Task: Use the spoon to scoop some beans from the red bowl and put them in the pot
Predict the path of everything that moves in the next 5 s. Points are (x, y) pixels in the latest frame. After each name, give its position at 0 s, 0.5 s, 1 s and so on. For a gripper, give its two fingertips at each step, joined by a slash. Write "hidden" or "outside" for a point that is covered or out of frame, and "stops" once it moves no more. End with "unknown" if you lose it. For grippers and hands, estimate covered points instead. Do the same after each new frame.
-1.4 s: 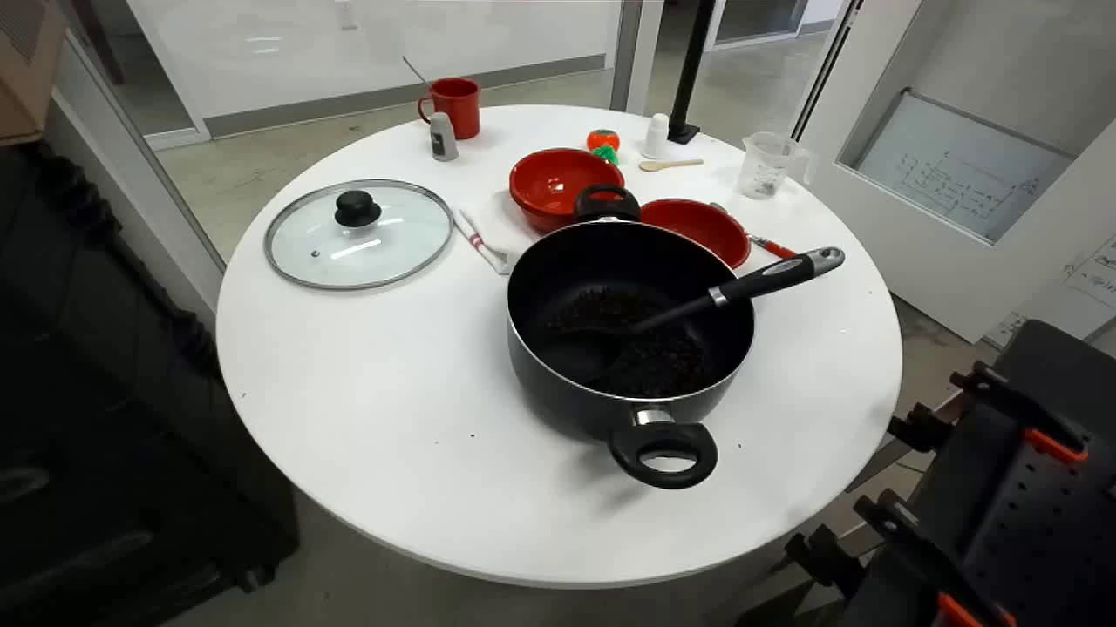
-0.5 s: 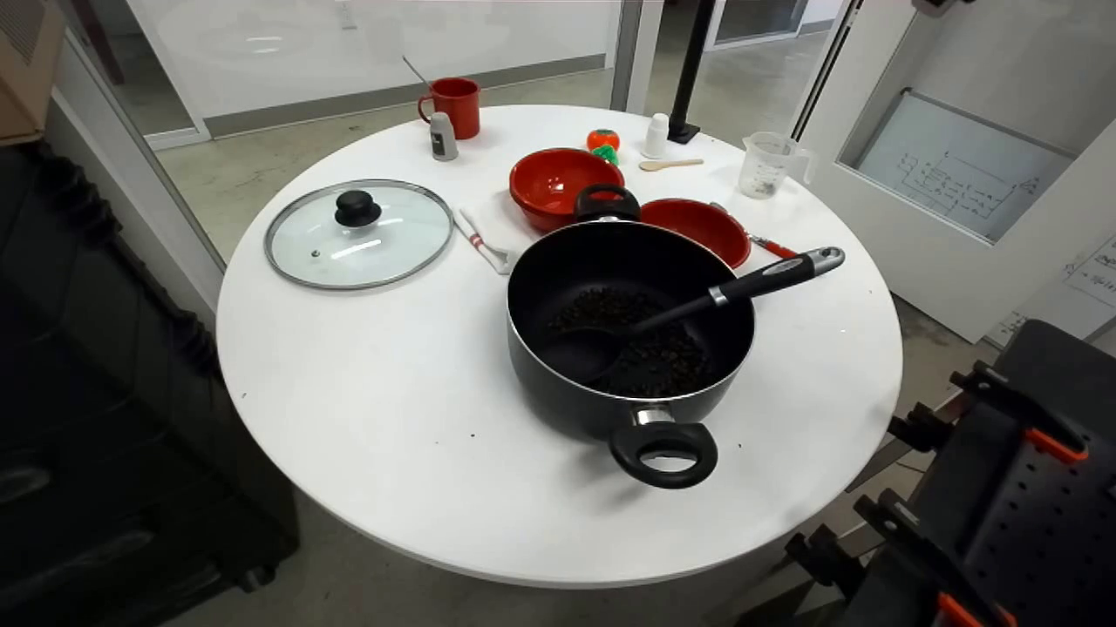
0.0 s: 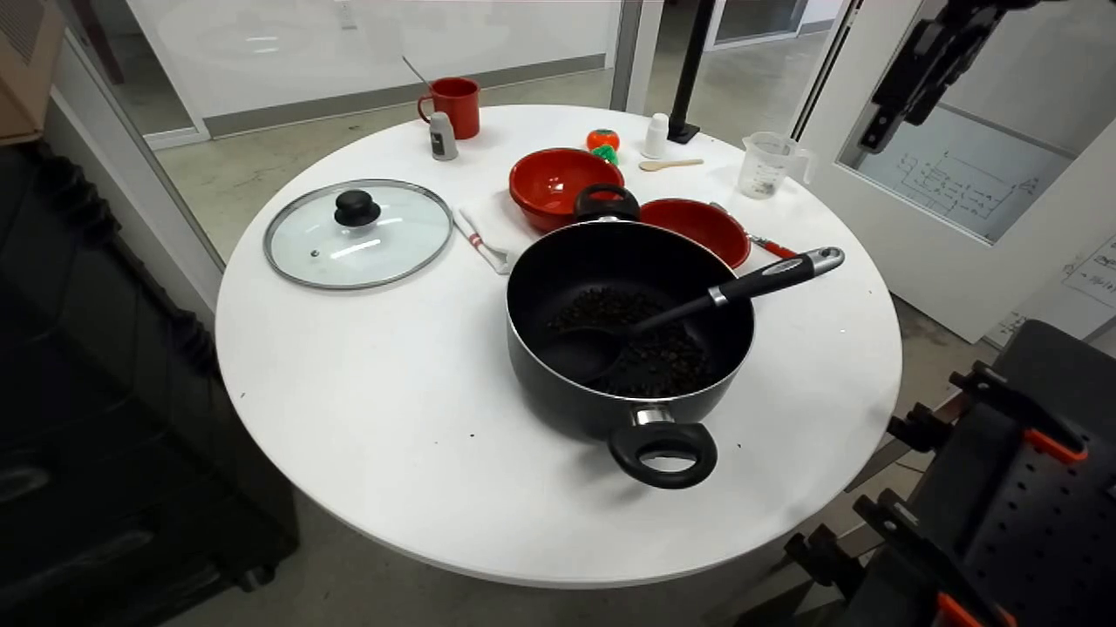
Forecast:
gripper: (908, 123)/(869, 151) (882, 178)/(849, 208) (850, 212)/(827, 244) (827, 203)/(809, 230) (822, 224)/(799, 247) (807, 227)/(784, 252) (808, 241)/(784, 266) (818, 250)/(792, 274) (814, 261)/(796, 278) stops

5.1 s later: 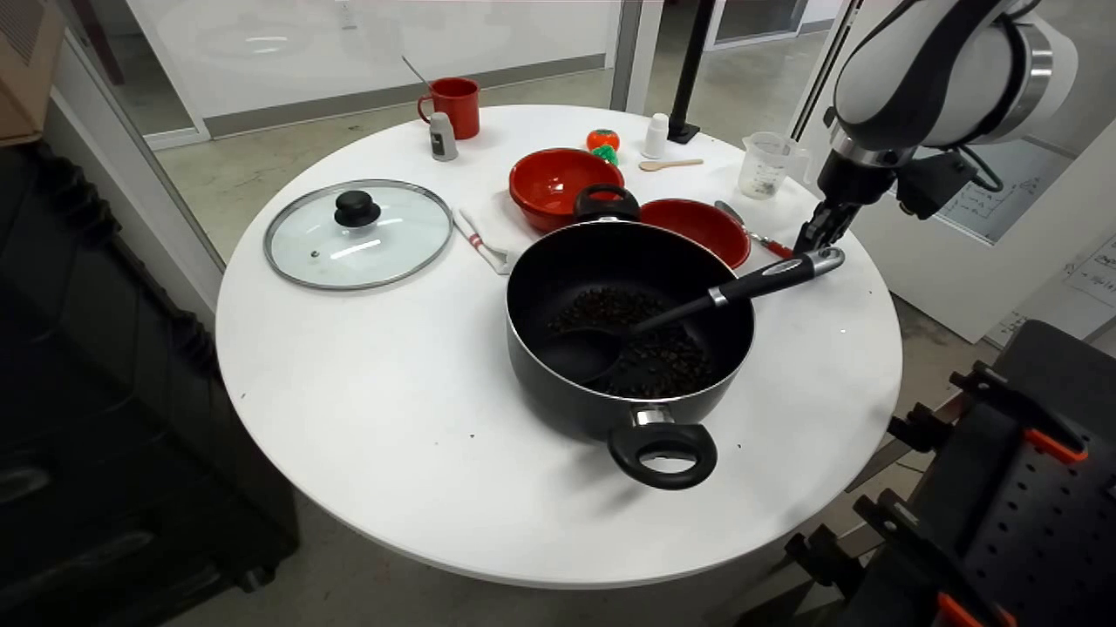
red-handled metal spoon: (764, 240) (774, 217) (783, 193) (777, 179) (773, 192) (770, 206) (765, 207) (769, 215) (770, 224) (758, 213) (746, 208)
gripper: (810, 266)/(803, 273) (825, 245)/(816, 251) (831, 222)/(821, 228) (827, 196)/(819, 201) (839, 195)/(834, 202) (840, 206)/(839, 216) (830, 199)/(829, 213) (829, 196)/(828, 211) (835, 215)/(836, 231) (816, 195)/(817, 212) (801, 185)/(802, 203)

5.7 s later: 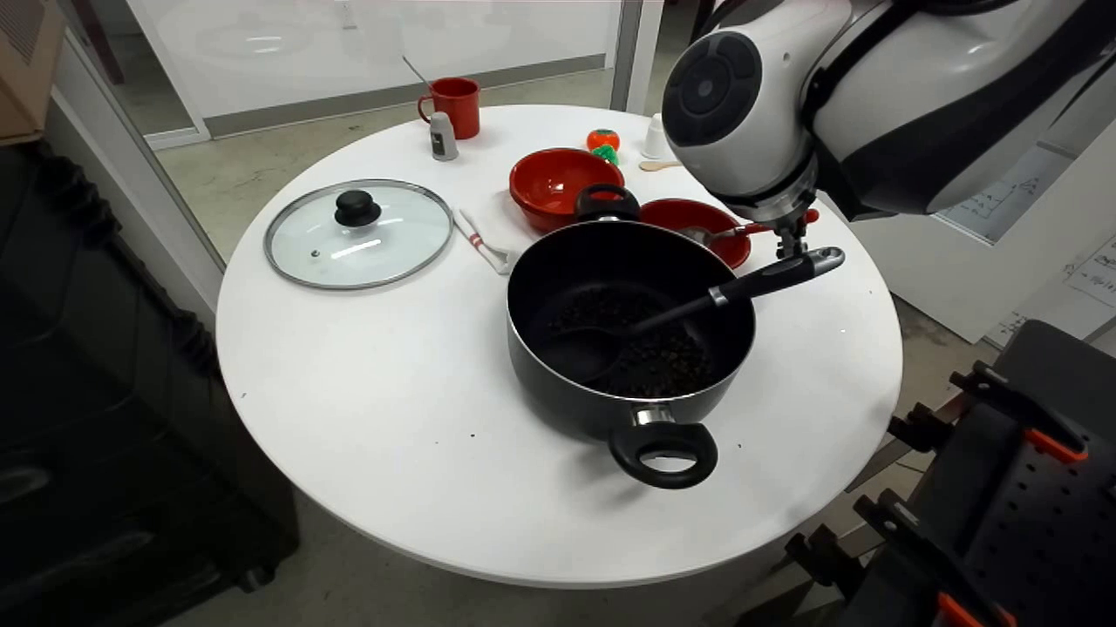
gripper: (793, 211)/(795, 228) (793, 197)/(794, 215) (786, 186)/(787, 204) (793, 195)/(795, 213) (790, 200)/(792, 218) (787, 191)/(789, 210) (800, 184)/(801, 203) (820, 197)/(822, 216) (824, 203)/(827, 222) (806, 206)/(809, 224) (802, 180)/(804, 197)

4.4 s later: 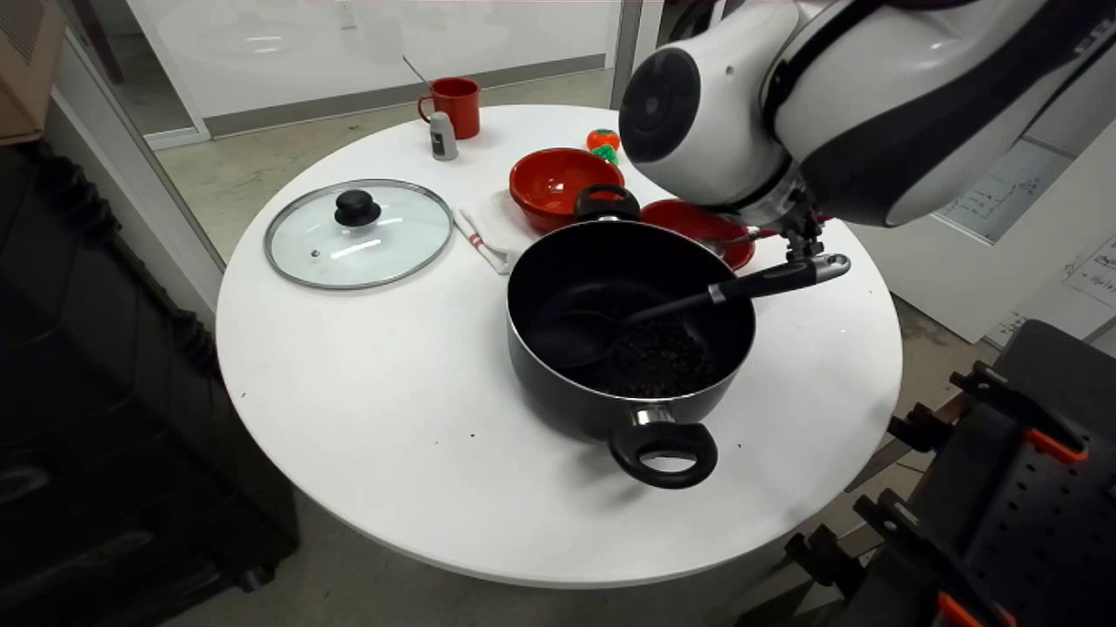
red-handled metal spoon: (759, 235) (763, 221) (767, 207) (762, 209) (757, 212) (752, 220) (746, 228) (742, 239) (739, 256) (736, 265) (729, 256)
gripper: (809, 209)/(813, 227) (800, 184)/(802, 202) (822, 176)/(824, 194) (834, 185)/(837, 202) (811, 183)/(813, 200) (802, 184)/(804, 201) (798, 193)/(799, 209) (797, 218)/(799, 234) (797, 248)/(797, 262) (794, 264)/(792, 275) (793, 258)/(789, 267)

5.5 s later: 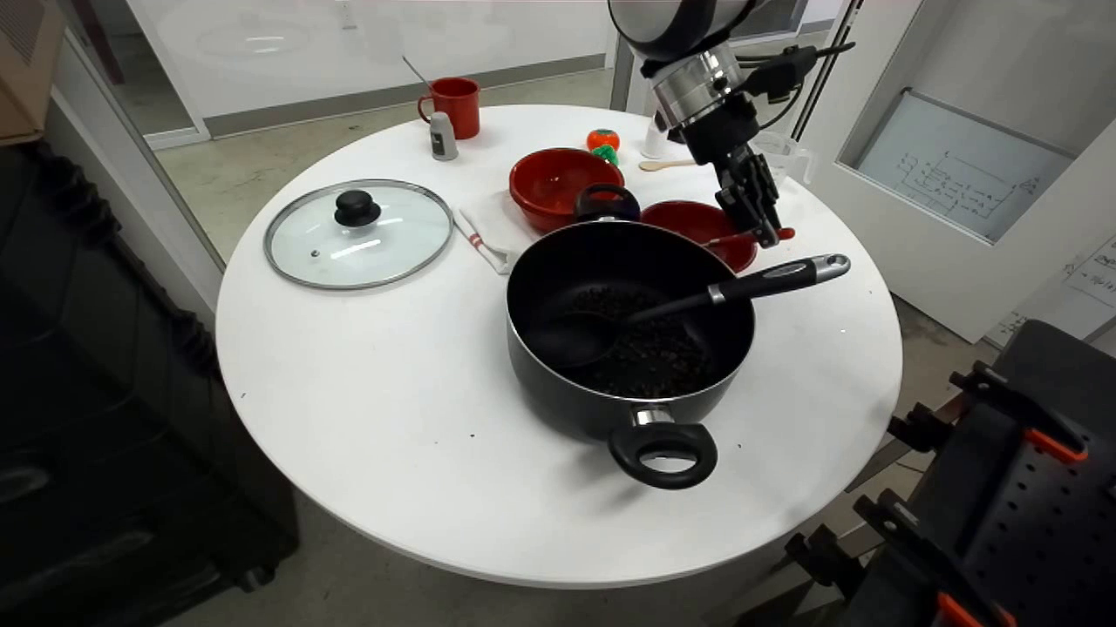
red-handled metal spoon: (720, 242) (721, 231) (741, 225) (764, 233) (770, 223) (768, 214) (752, 233) (735, 245) (722, 235) (744, 234) (742, 237)
spoonful of dark beans: hidden (670, 229) (682, 219) (698, 227) (699, 216) (693, 208) (672, 228) (653, 244) (643, 263) (652, 354) (652, 354)
gripper: (781, 240)/(777, 248) (785, 230)/(781, 239) (808, 228)/(805, 237) (837, 236)/(835, 245) (845, 231)/(843, 241) (844, 213)/(842, 224) (838, 227)/(837, 241) (813, 244)/(811, 265) (799, 230)/(795, 253) (823, 227)/(819, 251) (824, 230)/(820, 254)

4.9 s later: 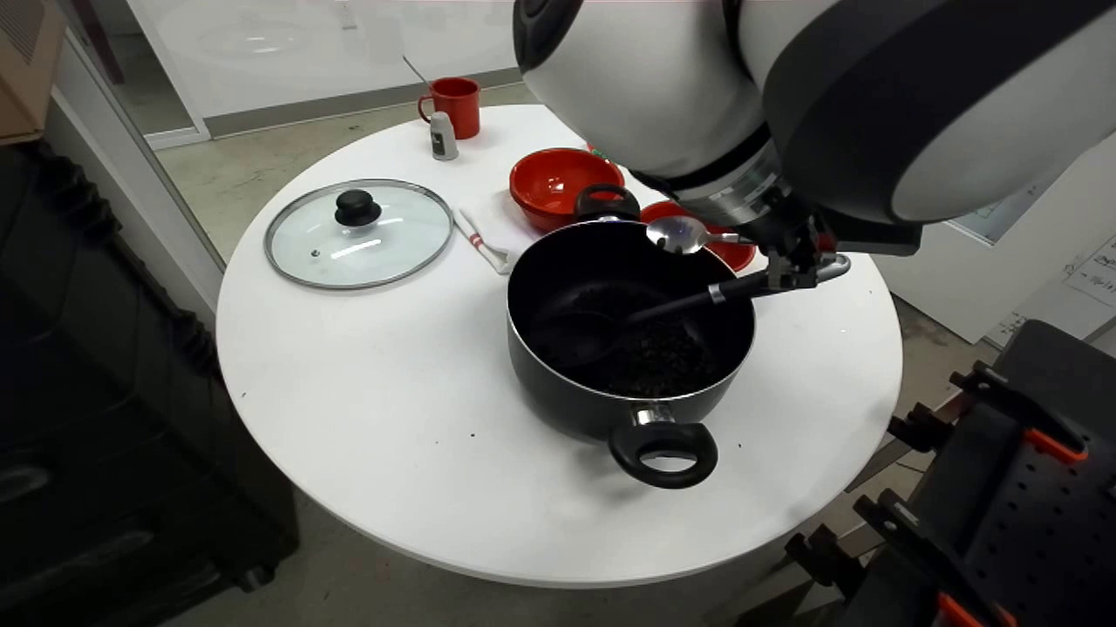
red-handled metal spoon: (741, 239) (748, 223) (783, 180) (830, 150) (820, 169) (792, 197) (779, 212) (777, 223) (773, 229) stops
gripper: (824, 230)/(820, 254) (817, 235)/(812, 256) (853, 188)/(846, 203) (905, 158)/(896, 167) (879, 193)/(870, 201) (842, 221)/(834, 229) (830, 236)/(822, 245) (827, 245)/(820, 254) (820, 257)/(813, 265) (818, 249)/(807, 263) (815, 232)/(790, 258)

